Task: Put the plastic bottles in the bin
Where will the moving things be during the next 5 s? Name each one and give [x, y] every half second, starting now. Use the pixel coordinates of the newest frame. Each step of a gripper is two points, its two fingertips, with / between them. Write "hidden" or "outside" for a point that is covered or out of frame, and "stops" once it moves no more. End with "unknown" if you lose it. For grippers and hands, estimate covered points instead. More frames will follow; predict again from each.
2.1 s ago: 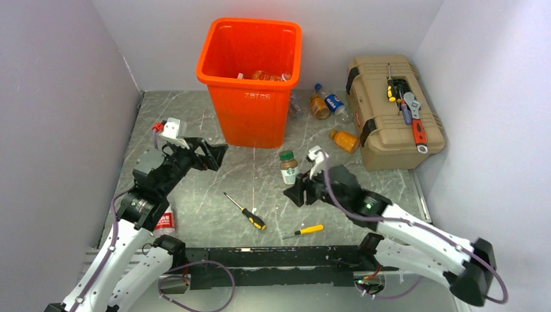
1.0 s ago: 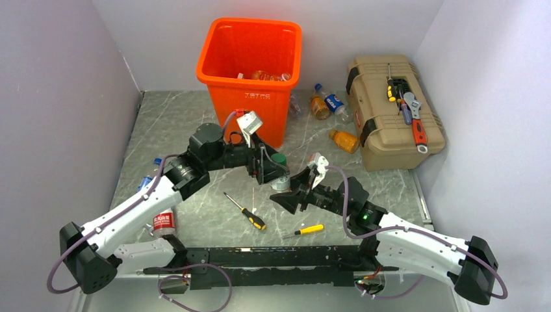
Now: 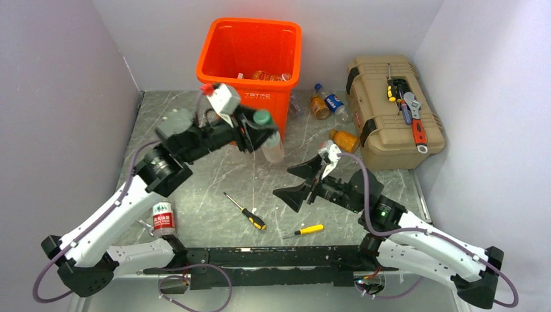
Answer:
green-capped brown bottle: [269, 138] [247, 79] [242, 52] [261, 70] [268, 78] [268, 78] [268, 78] [268, 78] [268, 78] [267, 78] [262, 78]
robot's left gripper: [269, 115]/[278, 127] [239, 17]/[257, 29] [240, 44]/[253, 47] [260, 57]/[271, 61] [230, 24]/[255, 34] [163, 101]/[195, 100] [165, 143]/[193, 135] [179, 149]/[205, 142] stops
robot's right gripper: [274, 190]/[287, 169] [287, 193]/[302, 177] [292, 191]/[310, 178] [295, 189]/[314, 178] [296, 186]/[317, 176] [308, 172]/[333, 173] [306, 175]/[331, 176] [315, 165]/[337, 173] [307, 146]/[327, 155] [292, 126]/[308, 136] [284, 112]/[299, 123]

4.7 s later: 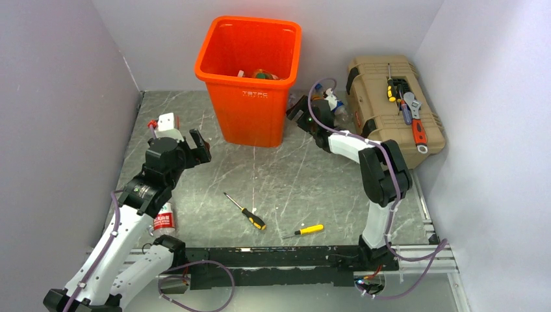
green-capped brown bottle: [266, 78] [258, 78] [258, 78] [258, 78] [258, 78] [258, 78] [257, 77] [252, 76] stops
orange bin: [248, 80] [240, 78] [240, 78] [240, 78] [240, 78] [240, 78] [239, 78] [234, 77] stops
robot's left gripper: [181, 149]/[207, 144] [181, 150]/[208, 144] [181, 149]/[207, 144] [181, 149]/[207, 144] [181, 149]/[207, 144] [180, 149]/[206, 144] [180, 150]/[206, 144] [176, 149]/[203, 144] [159, 155]/[188, 146] [153, 185]/[179, 174] [154, 199]/[177, 186]
robot's right gripper: [286, 112]/[302, 123] [279, 113]/[294, 122] [287, 114]/[306, 120] [290, 114]/[309, 119] [299, 109]/[318, 116] [311, 103]/[329, 111] [284, 101]/[299, 111] [274, 94]/[286, 107] [281, 109]/[293, 122] [274, 169]/[290, 177] [270, 181]/[287, 184]

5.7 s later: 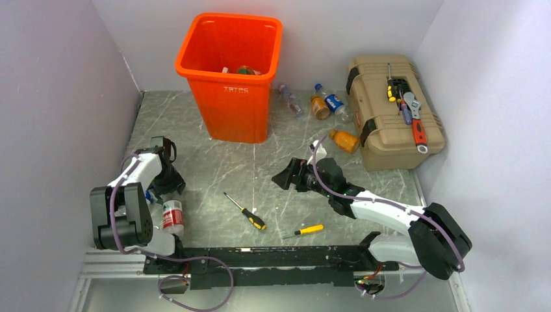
red-capped water bottle: [172, 209] [176, 187] [215, 169] [232, 140] [242, 155] [244, 158] [245, 157] [250, 157] stops
robot's left gripper: [163, 203]/[178, 194] [167, 174]/[176, 167] [211, 151]/[217, 152] [236, 127]/[238, 136] [239, 144]/[239, 156] [244, 146]/[243, 157] [244, 139]/[244, 160] [238, 127]/[245, 148] [240, 132]/[244, 142] [235, 130]/[243, 145] [241, 132]/[246, 141]
robot's right gripper: [273, 178]/[289, 179] [273, 178]/[288, 175] [258, 198]/[269, 181] [262, 183]/[277, 163] [247, 182]/[259, 158] [237, 181]/[250, 158] [237, 178]/[243, 165] [249, 179]/[257, 168] [253, 181]/[260, 170] stops

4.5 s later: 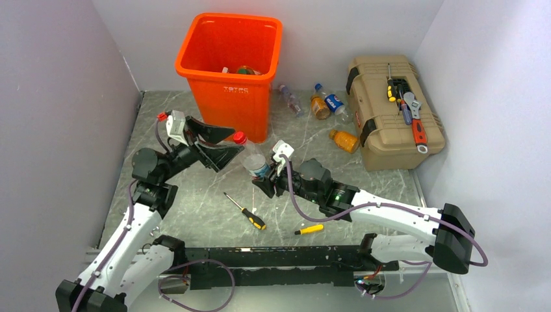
red-capped water bottle: [252, 158] [251, 159] [251, 159] [248, 147] [221, 40] [235, 49] [231, 57] [215, 54] [235, 47] [247, 42] [246, 46]
robot's left gripper: [234, 130]/[243, 145] [242, 133]/[246, 140] [246, 137]/[249, 143] [242, 130]/[246, 134] [181, 1]/[193, 7] [228, 25]/[237, 28] [224, 41]/[232, 43] [201, 38]/[211, 38] [234, 37]/[241, 39] [227, 13]/[235, 15] [235, 30]/[242, 30]
robot's right gripper: [253, 180]/[261, 170] [254, 182]/[262, 172] [253, 182]/[261, 171] [252, 190]/[268, 167] [280, 199]/[294, 174] [295, 187]/[316, 175] [295, 186]/[318, 176] stops

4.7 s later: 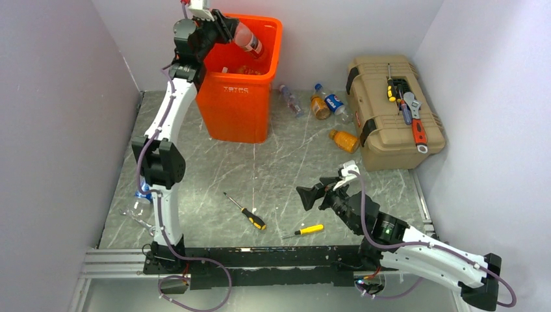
red-capped water bottle: [247, 40] [245, 52] [242, 64] stops
blue-capped Pepsi bottle: [147, 189] [147, 189] [147, 189] [147, 189] [147, 189] [147, 189] [150, 188] [154, 185] [139, 157] [183, 146] [235, 144]
robot's left gripper: [231, 20]/[238, 21] [236, 35]/[244, 36] [234, 42]/[255, 47] [187, 10]/[220, 18] [153, 150]/[182, 147] [132, 177]/[159, 170] [135, 187]/[161, 182] [147, 192]/[164, 187] [128, 154]/[139, 148] [167, 86]/[178, 86] [250, 132]/[252, 142]
robot's right gripper: [297, 187]/[320, 178] [296, 189]/[318, 180] [294, 190]/[317, 181] [294, 187]/[316, 179] [286, 192]/[309, 183] [275, 196]/[295, 185] [276, 196]/[295, 184] [277, 196]/[296, 184] [273, 191]/[293, 180] [271, 187]/[292, 175] [278, 183]/[298, 170]

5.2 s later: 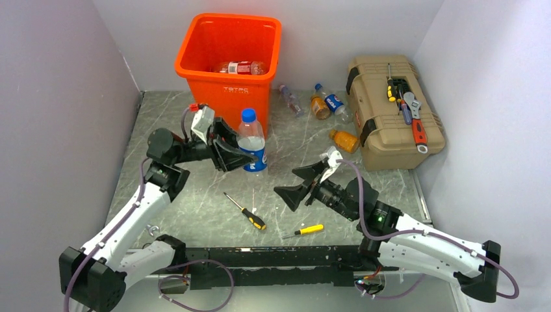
blue-capped Pepsi bottle: [251, 143] [255, 144] [259, 146] [266, 147] [270, 166] [269, 170] [268, 172] [267, 175] [266, 175] [260, 150] [249, 100]
robot's left gripper: [258, 146]/[258, 157] [261, 150]/[259, 162] [265, 152]/[263, 163] [265, 147]/[263, 173] [256, 136]/[260, 161] [258, 140]/[262, 158] [260, 143]/[261, 158] [261, 147]/[262, 156] [261, 148]/[262, 155] [259, 147]/[261, 153] [242, 108]/[247, 115]
robot's right gripper: [275, 187]/[292, 170] [257, 190]/[271, 168] [249, 182]/[258, 166] [255, 177]/[265, 162] [267, 195]/[278, 180] [267, 198]/[277, 184] [267, 201]/[276, 187] [266, 203]/[275, 188] [266, 203]/[275, 188] [274, 200]/[288, 177] [289, 202]/[304, 181]

